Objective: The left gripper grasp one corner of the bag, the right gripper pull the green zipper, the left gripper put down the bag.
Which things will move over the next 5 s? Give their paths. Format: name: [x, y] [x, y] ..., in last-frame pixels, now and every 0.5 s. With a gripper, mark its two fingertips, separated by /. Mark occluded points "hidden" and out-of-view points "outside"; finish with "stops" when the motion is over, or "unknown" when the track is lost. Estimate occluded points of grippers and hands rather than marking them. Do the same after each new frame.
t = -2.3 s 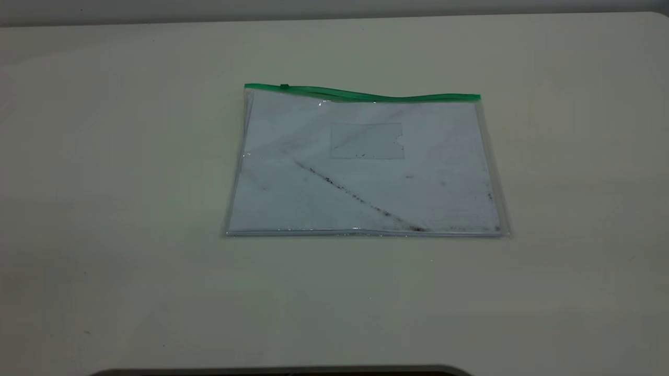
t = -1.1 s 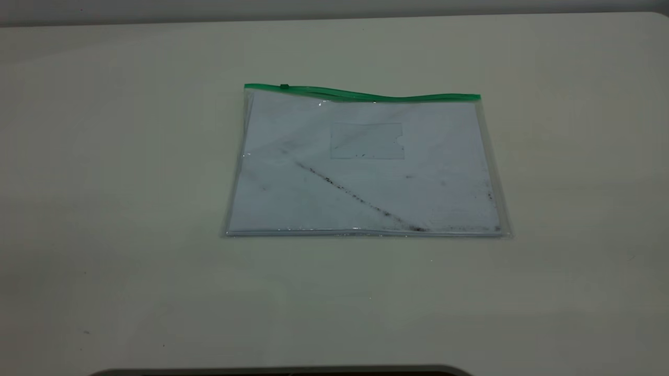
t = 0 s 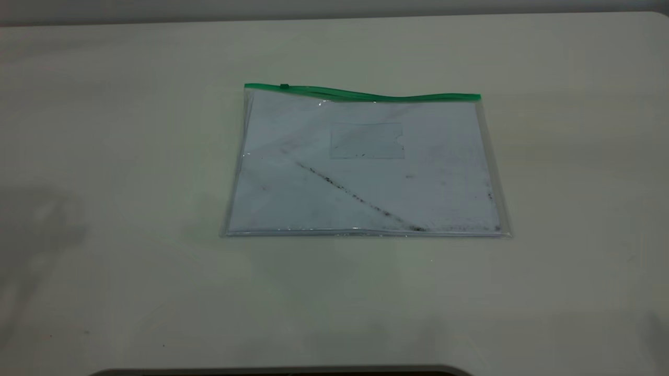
clear plastic document bag with green zipper: [367, 164] [367, 164] [367, 164] [367, 164] [367, 161] [367, 159] [370, 149] [379, 151] [398, 178] [415, 187] [429, 190]
robot's left gripper: outside [51, 26]/[100, 26] [160, 80]/[198, 81] [231, 95]/[262, 94] [240, 105]/[270, 104] [270, 112]/[293, 109] [305, 87]/[307, 88] [326, 30]/[325, 32] [374, 63]/[372, 66] [398, 68]/[396, 72] [413, 68]/[411, 72]
robot's right gripper: outside outside outside outside outside outside outside outside [459, 33]/[494, 6] [429, 58]/[463, 31] [413, 61]/[446, 33]

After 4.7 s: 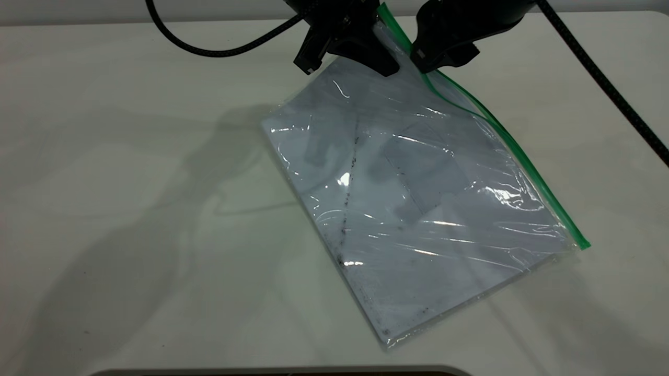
clear plastic document bag with green zipper: [418, 187] [436, 192] [442, 193] [443, 193] [430, 180] [410, 158] [403, 150] [386, 135] [391, 131] [398, 129] [406, 128]
robot's left gripper: [401, 67]/[399, 71] [424, 68]/[422, 72] [430, 66]/[428, 69] [431, 68]/[429, 71] [424, 58]/[423, 62] [407, 37]/[406, 40] [411, 31]/[410, 34] [404, 16]/[403, 20] [393, 15]/[392, 18] [396, 10]/[395, 13] [391, 4]/[390, 7]
robot's right gripper: [419, 60]/[452, 32] [414, 61]/[445, 34] [419, 60]/[439, 43] [426, 55]/[432, 50] [426, 47]/[428, 45] [426, 39]/[429, 38] [441, 43]/[444, 41] [440, 42]/[443, 40] [440, 51]/[444, 49] [475, 65]/[479, 63] [501, 92]/[505, 89]

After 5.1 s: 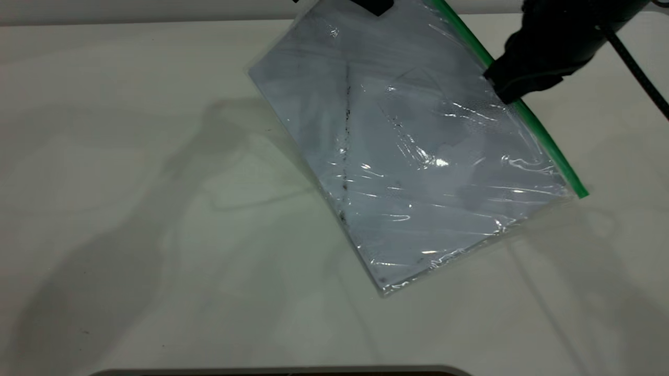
clear plastic document bag with green zipper: [408, 127] [416, 133] [417, 139] [418, 144] [411, 144] [394, 145] [388, 195] [387, 202] [387, 208] stops
robot's left gripper: [391, 4]/[390, 7] [390, 4]/[389, 7] [387, 6]/[386, 9] [387, 6]/[386, 9] [382, 6]/[381, 9] [370, 19]/[369, 22] [371, 55]/[371, 68] outside/[342, 6] outside outside outside
robot's right gripper: [507, 95]/[511, 92] [535, 130]/[539, 127] [552, 164]/[557, 162] [574, 194]/[579, 192] [592, 213]/[598, 210] [540, 169]/[572, 154] [527, 147]/[563, 132] [517, 68]/[555, 53] outside outside outside

